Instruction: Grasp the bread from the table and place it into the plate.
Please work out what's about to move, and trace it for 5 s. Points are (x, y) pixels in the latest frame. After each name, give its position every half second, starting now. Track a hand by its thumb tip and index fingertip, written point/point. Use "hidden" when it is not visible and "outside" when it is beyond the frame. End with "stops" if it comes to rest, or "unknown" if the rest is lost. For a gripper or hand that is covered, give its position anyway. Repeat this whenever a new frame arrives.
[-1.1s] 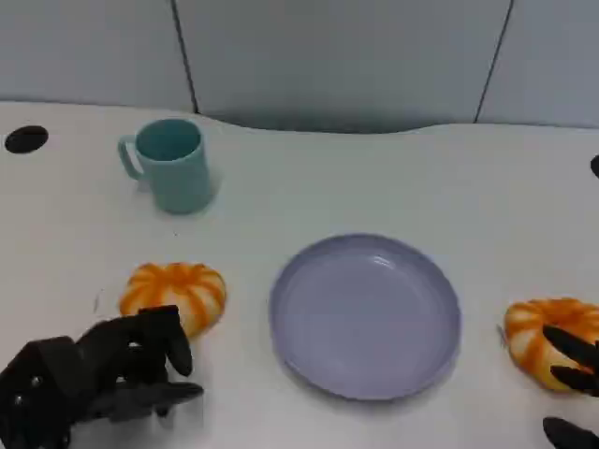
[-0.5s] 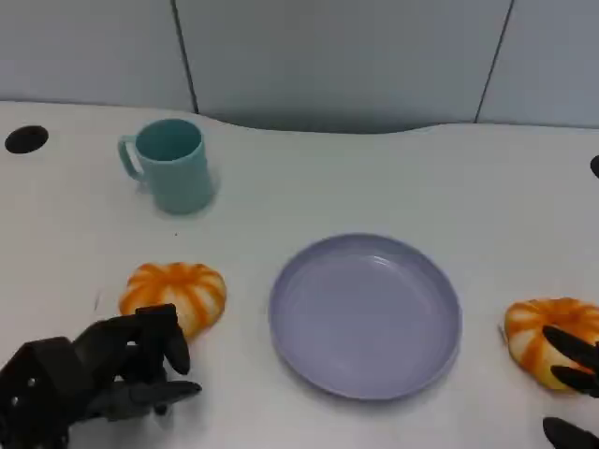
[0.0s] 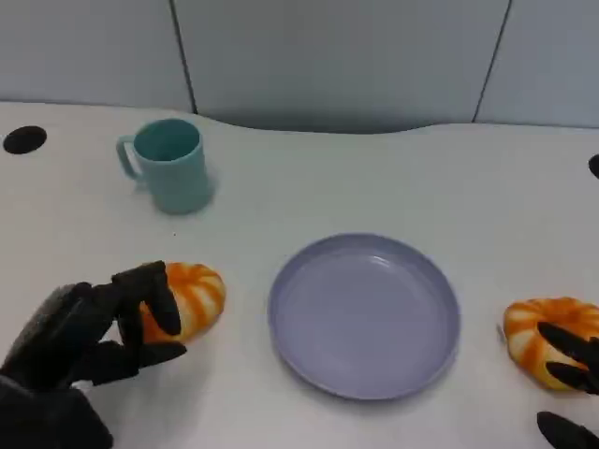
orange striped round bread: (173, 303) (173, 303) (173, 303) (173, 303) (182, 285) (187, 276) (198, 255) (219, 223) (324, 235) (352, 262) (350, 281)
left robot hand: (184, 349)/(175, 332) (154, 348)/(210, 261) (153, 311)/(207, 229) (160, 320)/(197, 262) (164, 311)/(193, 260) (170, 304)/(191, 254) (182, 291)/(197, 234) (203, 275)/(217, 202) (292, 283)/(322, 210) (313, 292)/(354, 242) (301, 302)/(360, 254)
right robot hand: (539, 414)/(539, 326) (527, 412)/(526, 322) (524, 412)/(523, 320) (525, 410)/(524, 317) (528, 409)/(529, 314) (533, 409)/(535, 313) (535, 408)/(537, 312) (533, 406)/(535, 310) (531, 406)/(533, 310) (529, 404)/(532, 308) (523, 406)/(526, 309)

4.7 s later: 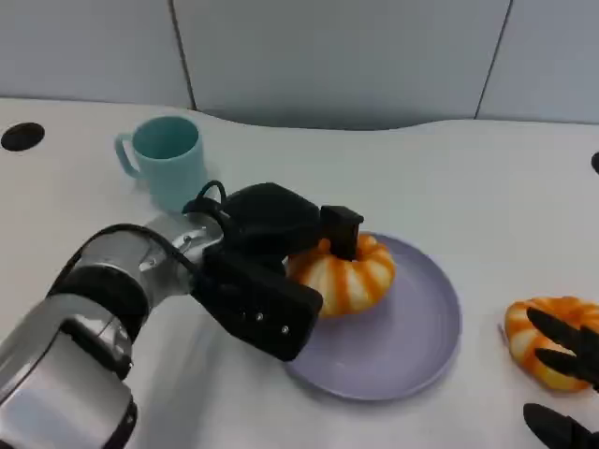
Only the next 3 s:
orange striped round bread: (340, 274) (357, 286) (364, 291) stops
left robot hand: (300, 300)/(346, 257) (301, 304)/(370, 253) (296, 284)/(370, 214) (240, 282)/(298, 194) (192, 331)/(218, 275) (182, 369)/(185, 342) (178, 387)/(170, 367)

